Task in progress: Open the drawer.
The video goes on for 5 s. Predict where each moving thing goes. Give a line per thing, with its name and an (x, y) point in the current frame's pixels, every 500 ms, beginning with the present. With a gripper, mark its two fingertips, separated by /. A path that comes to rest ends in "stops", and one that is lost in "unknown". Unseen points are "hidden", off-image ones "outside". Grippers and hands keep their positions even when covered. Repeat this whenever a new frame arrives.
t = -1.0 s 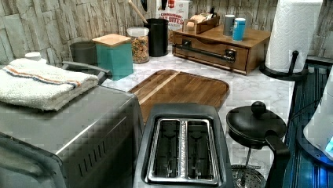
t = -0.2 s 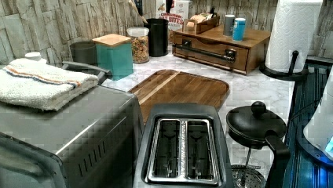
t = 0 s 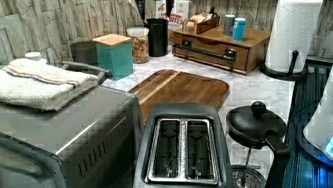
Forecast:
robot gripper: (143, 19)/(168, 17) (155, 30)/(177, 27) (166, 31)/(184, 27) (174, 34)/(191, 29) (182, 37)/(197, 32) (190, 40)/(203, 34) (191, 45)/(204, 38) (190, 50)/(203, 44) (190, 56)/(203, 48) (195, 66)/(208, 57) (193, 68)/(207, 59)

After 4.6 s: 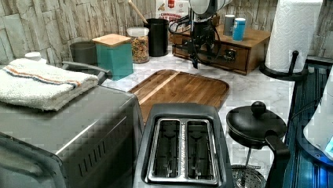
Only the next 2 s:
wooden drawer with black handle: (210, 52) (209, 53) (209, 53) (202, 56) (195, 60)
robot gripper: (196, 69)/(209, 58) (192, 68)/(207, 59) (188, 68)/(204, 60) (177, 73)/(194, 65) (162, 81)/(181, 72)

